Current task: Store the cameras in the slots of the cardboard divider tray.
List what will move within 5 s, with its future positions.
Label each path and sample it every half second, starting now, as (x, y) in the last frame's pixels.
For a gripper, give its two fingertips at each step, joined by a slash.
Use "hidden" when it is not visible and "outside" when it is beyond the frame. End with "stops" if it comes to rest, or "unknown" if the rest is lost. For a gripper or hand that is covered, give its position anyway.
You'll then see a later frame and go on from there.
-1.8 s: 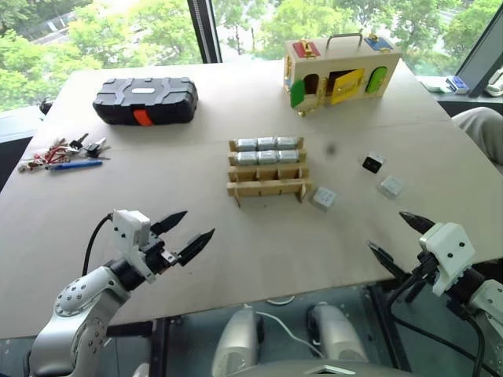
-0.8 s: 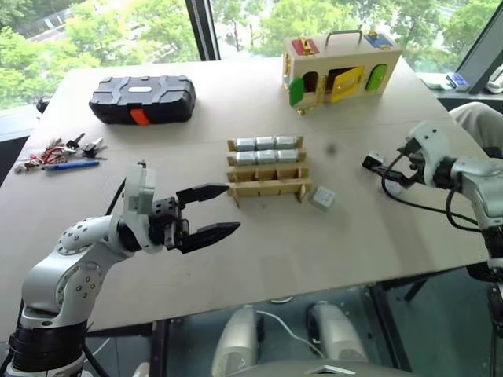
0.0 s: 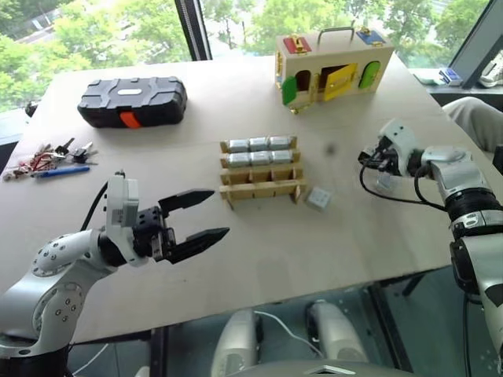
black and silver camera: (367, 157) (255, 139) (237, 146) (219, 153) (230, 173) (229, 181) (233, 183) (232, 184) (231, 185) stops
silver cube camera: (386, 185) hidden hidden (378, 181) stops
cardboard divider tray: (262, 173) (262, 173) (258, 173) (254, 174) (254, 174) (251, 178) (255, 177) (253, 177) stops
left gripper: (215, 192)/(230, 229) (171, 203)/(191, 230) (158, 210)/(181, 238) (146, 218)/(171, 247) (148, 218)/(173, 247) (149, 217)/(174, 246) (150, 214)/(177, 243) (153, 213)/(177, 241) (155, 211)/(177, 240) (153, 212)/(175, 242) (153, 214)/(175, 244)
right gripper: (361, 162)/(374, 153) (248, 145)/(259, 134) (230, 153)/(241, 141) (212, 161)/(223, 148) (223, 180)/(233, 167) (223, 188)/(233, 176) (233, 187)/(237, 167) (232, 191)/(237, 172) (231, 195)/(237, 177) (231, 195)/(236, 180) (232, 194)/(236, 183)

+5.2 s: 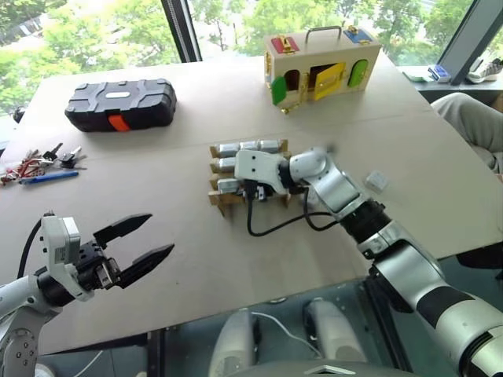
black and silver camera: (229, 187) (229, 186) (231, 186) (234, 185) (237, 183) (235, 184) (236, 183) (237, 183) (236, 183) (238, 182) (241, 182)
silver cube camera: (376, 181) (377, 181) (377, 181) hidden hidden (380, 185) (382, 183) (381, 165) (328, 148) (299, 143) (280, 147)
cardboard divider tray: (251, 179) (251, 179) (252, 179) (255, 178) (257, 177) (256, 177) (257, 177) (257, 177) (256, 176) (258, 176) (261, 176)
left gripper: (153, 214)/(175, 244) (155, 218)/(178, 248) (160, 217)/(183, 247) (171, 208)/(191, 239) (182, 200)/(200, 231) (198, 192)/(213, 226) (205, 186)/(218, 221) (228, 162)/(246, 183) (272, 147)/(285, 156) (292, 143)/(298, 147) (281, 144)/(286, 153)
right gripper: (234, 193)/(237, 185) (235, 193)/(238, 186) (250, 192)/(255, 184) (284, 190)/(296, 180) (319, 188)/(337, 176) (363, 193)/(385, 178) (373, 188)/(393, 178) (371, 172)/(392, 159) (321, 163)/(335, 135) (291, 159)/(305, 129) (315, 172)/(334, 133)

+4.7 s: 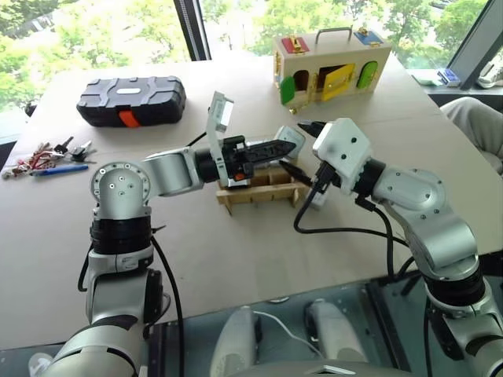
silver cube camera: (289, 142) (275, 151) (268, 160) (266, 169) (265, 179) (266, 178) (266, 178) (267, 178) hidden hidden hidden
silver cube camera: (317, 197) (320, 198) (321, 198) (321, 197) (321, 197) (323, 196) (323, 196) (326, 193) (320, 179) (309, 167) (300, 168)
left gripper: (291, 142)/(296, 145) (274, 146)/(279, 158) (270, 145)/(275, 164) (274, 142)/(278, 165) (277, 138)/(281, 166) (222, 156)/(235, 183) (207, 181)/(220, 209) (212, 186)/(221, 219) (265, 177)/(272, 194) (303, 168)/(309, 173) (302, 166)/(307, 172)
right gripper: (279, 162)/(297, 124) (339, 179)/(359, 139) (359, 187)/(381, 147) (353, 190)/(375, 150) (347, 192)/(369, 153) (327, 194)/(350, 161) (316, 202)/(338, 173) (317, 202)/(334, 185) (313, 191)/(328, 169) (304, 181)/(317, 154) (288, 188)/(308, 150)

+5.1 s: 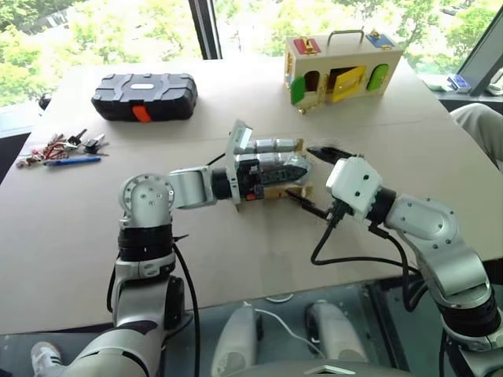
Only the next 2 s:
silver cube camera: (298, 168) (295, 170) (292, 172) (291, 174) (291, 176)
left gripper: (302, 166)/(307, 171) (297, 164)/(303, 174) (292, 163)/(298, 178) (277, 139)/(288, 156) (226, 145)/(248, 161)
right gripper: (284, 190)/(307, 149) (318, 198)/(340, 156) (352, 205)/(374, 164) (356, 204)/(382, 164) (358, 196)/(390, 166)

